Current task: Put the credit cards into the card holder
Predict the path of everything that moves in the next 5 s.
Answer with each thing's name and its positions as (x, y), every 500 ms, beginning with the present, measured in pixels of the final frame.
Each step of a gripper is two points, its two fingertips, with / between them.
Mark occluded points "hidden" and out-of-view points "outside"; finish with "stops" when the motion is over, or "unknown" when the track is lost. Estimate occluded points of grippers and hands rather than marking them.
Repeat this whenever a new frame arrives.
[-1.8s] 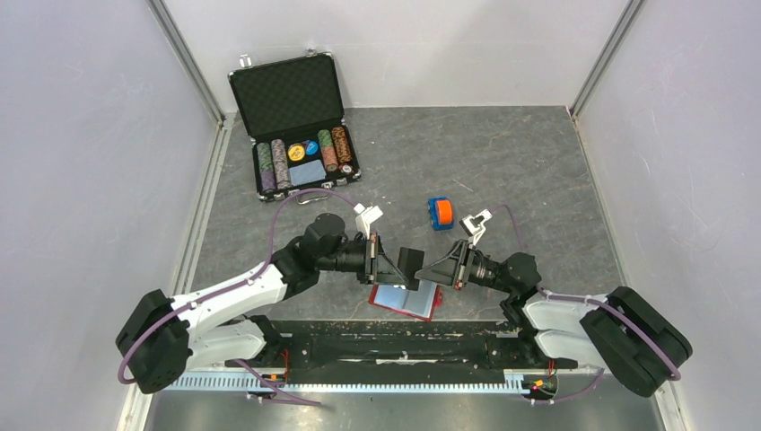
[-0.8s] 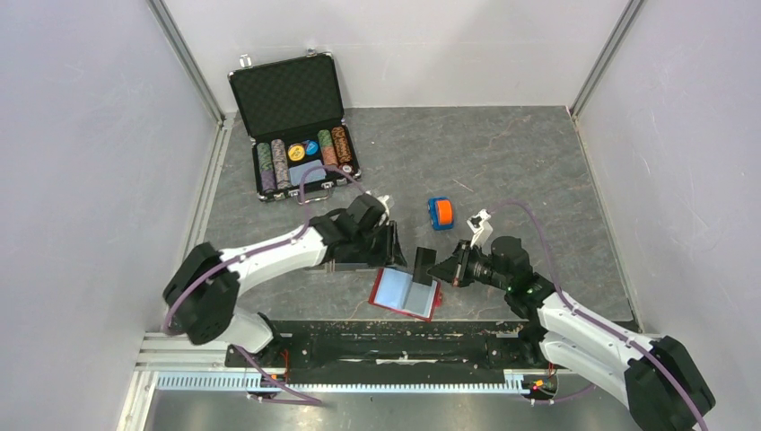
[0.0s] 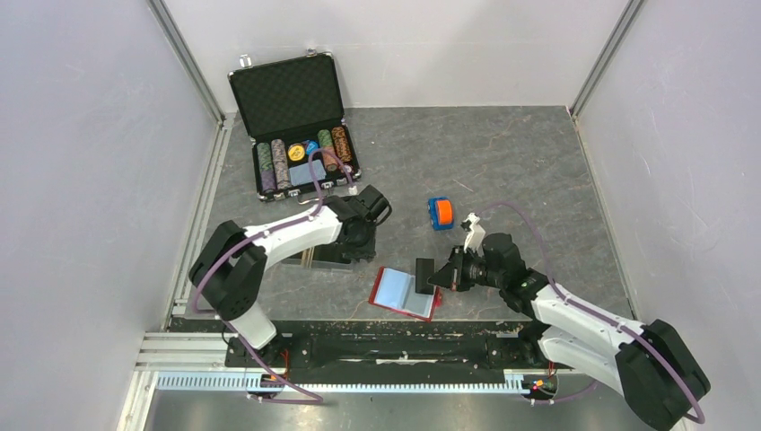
plain black card: (424, 276) (421, 287) (417, 292) (416, 297) (412, 298) (407, 294) (405, 291) stops
robot's left gripper: (361, 259)/(369, 260) (368, 278)/(378, 279) (365, 293)/(370, 294) (368, 295)/(371, 295) (369, 296)/(371, 296) (369, 299)/(371, 300) (369, 304)/(370, 304) stops
robot's right gripper: (428, 280)/(428, 280) (425, 290)/(425, 290) (422, 297)/(422, 297) (419, 301)/(419, 301) (416, 303)/(416, 303) (412, 298)/(412, 298) (410, 293)/(410, 293) (409, 295)/(409, 295) (410, 289)/(410, 289) (412, 285)/(412, 285) (412, 292)/(412, 292)

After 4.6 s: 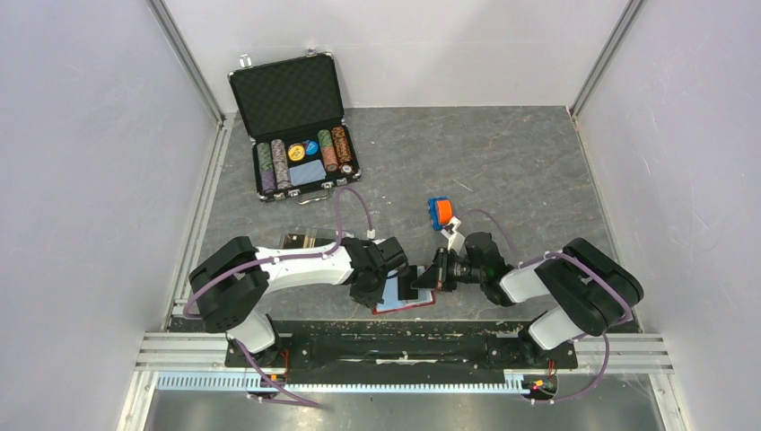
plain black card: (408, 282) (407, 289) (408, 288) (403, 285) (402, 284) (398, 290) stops
black card with gold chip: (294, 246) (294, 246) (294, 246) (294, 246) (294, 246) (294, 246) (293, 247) (293, 248) (295, 248) (328, 251) (337, 251)
clear card tray: (317, 251) (317, 251) (317, 251) (317, 251) (317, 251) (317, 251) (317, 252) (316, 252) (319, 252) (354, 252) (363, 252)
robot's left gripper: (372, 306)/(372, 306) (372, 306)/(372, 306) (372, 306)/(372, 306) (372, 306)/(372, 306) (376, 308)/(376, 308) (378, 304)/(381, 305) (388, 275)/(405, 276) (341, 238)/(361, 234) (353, 256)/(365, 256) (398, 251)/(411, 252) (359, 230)/(373, 224)
robot's right gripper: (412, 285)/(412, 285) (410, 294)/(410, 294) (400, 294)/(400, 294) (394, 288)/(403, 287) (393, 288)/(402, 287) (398, 290)/(399, 290) (395, 289)/(407, 287) (393, 288)/(411, 284) (392, 284)/(412, 278) (400, 278)/(422, 273) (387, 264)/(408, 257)

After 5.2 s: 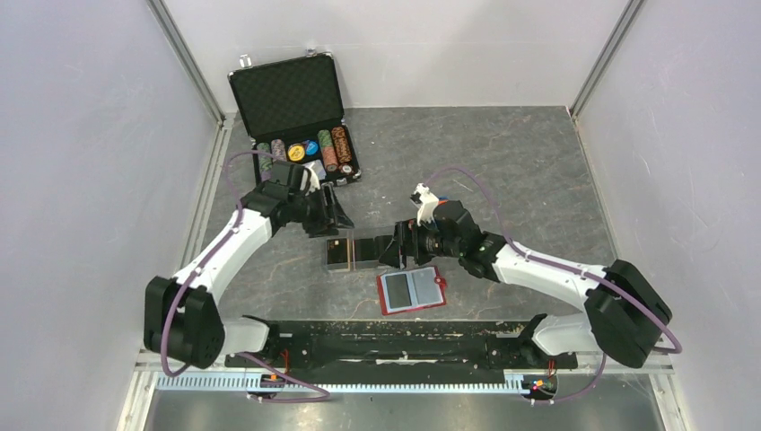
robot's left gripper: (339, 232)/(353, 226) (312, 250)/(323, 247) (329, 262)/(331, 262) (339, 264)/(339, 264) (331, 261)/(343, 259) (340, 262)/(341, 262) stops
robot's right gripper: (381, 259)/(401, 251) (362, 260)/(375, 256) (354, 258)/(361, 257) (353, 255)/(358, 253) (358, 257)/(364, 255) (359, 259)/(365, 258) (356, 261)/(361, 259) (358, 259)/(358, 259) (359, 257)/(359, 257) (352, 255)/(352, 255) (347, 259)/(347, 259)

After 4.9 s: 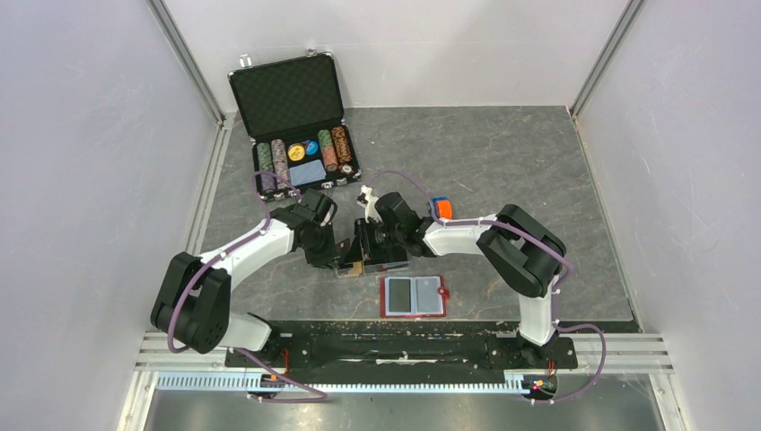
black card with gold chip: (347, 250) (353, 247) (359, 243) (367, 241) (377, 238) stops
robot's left gripper: (336, 266)/(338, 266) (328, 266)/(341, 263) (331, 245)/(349, 241) (363, 247)/(374, 242) (375, 243)/(375, 243) stops
robot's right gripper: (346, 260)/(349, 259) (350, 255)/(350, 255) (363, 249)/(363, 249) (381, 243)/(381, 243) (380, 241)/(384, 242) (395, 234)/(400, 234) (395, 238)/(397, 238) (392, 241)/(394, 241) (393, 246)/(396, 245) (392, 248)/(394, 247) (388, 248)/(390, 248)

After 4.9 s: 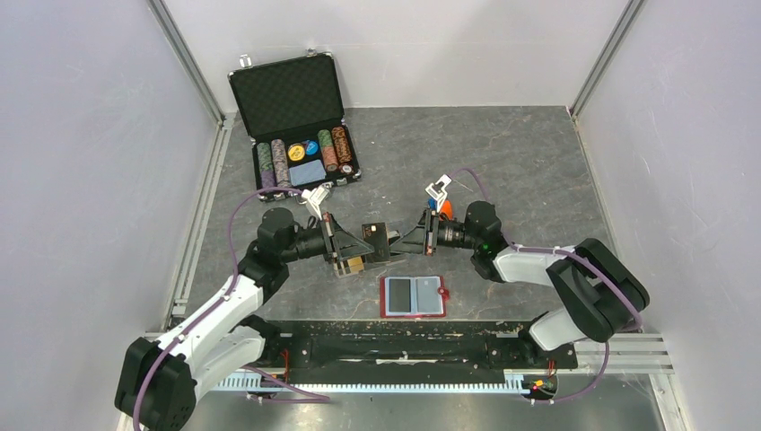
black card with gold chip: (376, 243) (378, 244) (375, 245) (371, 248) (363, 240) (358, 239) (357, 242) (364, 253) (377, 272) (390, 290) (402, 299)
gold card: hidden (382, 243) (387, 240) (396, 237) hidden hidden hidden hidden hidden (353, 254) (352, 255)
robot's left gripper: (374, 248)/(374, 248) (377, 248)/(377, 248) (374, 249)/(374, 249) (369, 254)/(369, 254) (359, 241)/(359, 241) (357, 245)/(357, 245) (357, 247)/(357, 247) (356, 248)/(356, 248) (361, 264)/(361, 264) (390, 297)/(390, 297) (402, 305)/(402, 305)
robot's right gripper: (389, 248)/(390, 248) (384, 249)/(384, 249) (386, 247)/(386, 247) (399, 242)/(399, 242) (379, 250)/(379, 250) (362, 251)/(362, 251) (353, 258)/(357, 257) (352, 248)/(371, 240) (397, 249)/(418, 241) (430, 283)/(455, 277) (443, 285)/(458, 281)

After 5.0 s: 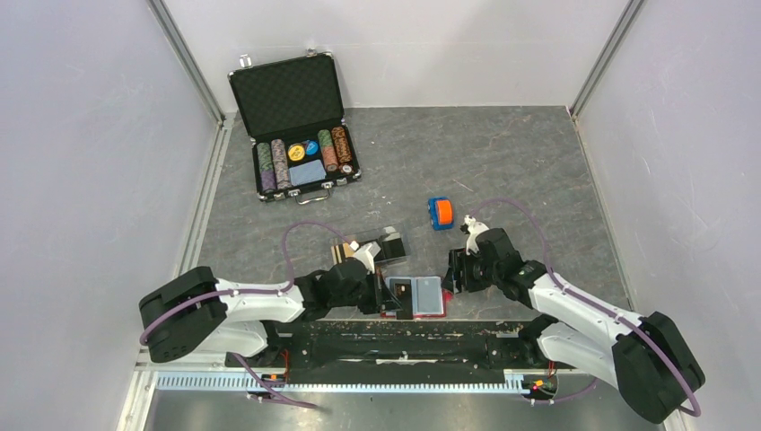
red card holder: (414, 296) (417, 297) (417, 302) (417, 305) (415, 307) (414, 308) (414, 310) (417, 314) stops
plain black card: (400, 295) (402, 293) (403, 300) (402, 304) (401, 306) (400, 307) (400, 310) (403, 315) stops
black card with gold chip: (402, 299) (405, 293) (411, 294) (410, 295) (410, 295) (407, 295) (405, 298) (411, 300) (411, 302) (413, 310) (415, 316)
robot's left gripper: (402, 305)/(402, 305) (404, 297)/(404, 297) (410, 299)/(410, 299) (410, 298)/(410, 298) (408, 295)/(408, 295) (412, 301)/(412, 301) (402, 302)/(402, 302) (411, 304)/(411, 304) (411, 307)/(411, 307) (414, 314)/(414, 314) (421, 319)/(421, 319)
robot's right gripper: (442, 285)/(459, 281) (449, 287)/(450, 287) (447, 287)/(447, 287) (445, 288)/(445, 288) (444, 289)/(444, 289) (443, 289)/(443, 289) (442, 291)/(442, 291) (441, 290)/(441, 290) (443, 294)/(443, 294) stops

